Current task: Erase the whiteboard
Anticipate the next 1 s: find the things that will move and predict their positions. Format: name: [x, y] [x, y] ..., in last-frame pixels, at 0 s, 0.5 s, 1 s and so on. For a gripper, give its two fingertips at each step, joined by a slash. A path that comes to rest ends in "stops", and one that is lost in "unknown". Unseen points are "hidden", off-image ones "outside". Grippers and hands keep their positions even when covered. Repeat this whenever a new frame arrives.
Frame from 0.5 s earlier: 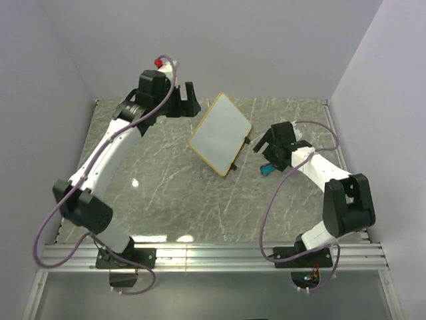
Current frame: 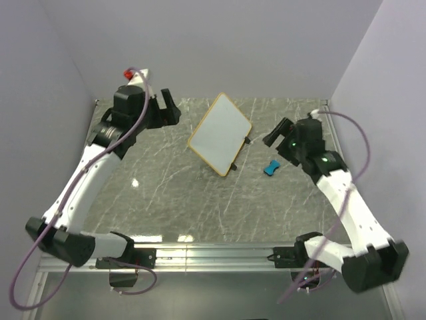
robot's left gripper: [154, 114]/[178, 111] [127, 140]/[151, 130] [127, 138]/[150, 127]
robot's right gripper: [265, 139]/[282, 152] [303, 140]/[318, 152] [299, 137]/[316, 151]

